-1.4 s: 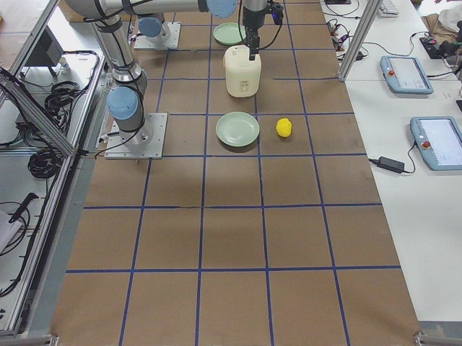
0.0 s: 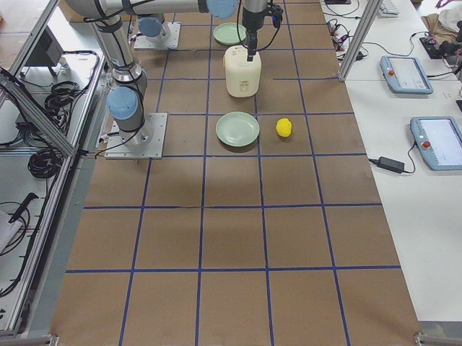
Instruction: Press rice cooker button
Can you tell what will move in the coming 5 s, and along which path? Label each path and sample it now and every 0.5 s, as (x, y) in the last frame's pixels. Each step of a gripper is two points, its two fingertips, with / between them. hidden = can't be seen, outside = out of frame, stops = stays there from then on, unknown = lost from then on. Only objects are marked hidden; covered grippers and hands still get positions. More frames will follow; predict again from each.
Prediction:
black robot gripper: (250, 61)/(250, 56) (248, 59)/(248, 55) (246, 57)/(247, 54) (245, 55)/(246, 52) (245, 51)/(245, 50) (245, 47)/(245, 46) (245, 50)/(246, 49) (247, 52)/(248, 51) (249, 54)/(249, 53) (247, 57)/(248, 57) (246, 61)/(247, 60)

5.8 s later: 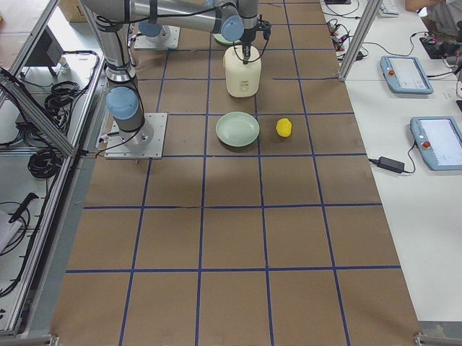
black robot gripper: (245, 64)/(246, 63) (245, 64)/(246, 64) (245, 65)/(247, 64) (245, 65)/(247, 64) (245, 65)/(246, 65) (246, 64)/(248, 63) (250, 60)/(251, 59) (253, 56)/(254, 55) (252, 58)/(253, 57) (250, 63)/(251, 60) (248, 66)/(249, 62)

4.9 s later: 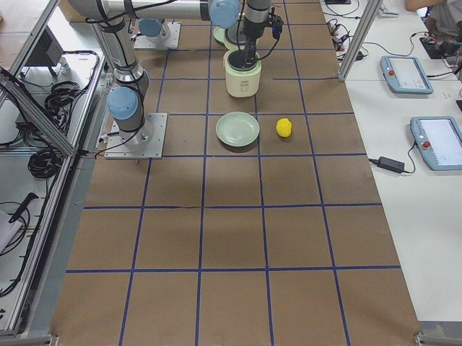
black robot gripper: (248, 67)/(249, 63) (249, 61)/(250, 57) (250, 55)/(250, 50) stops

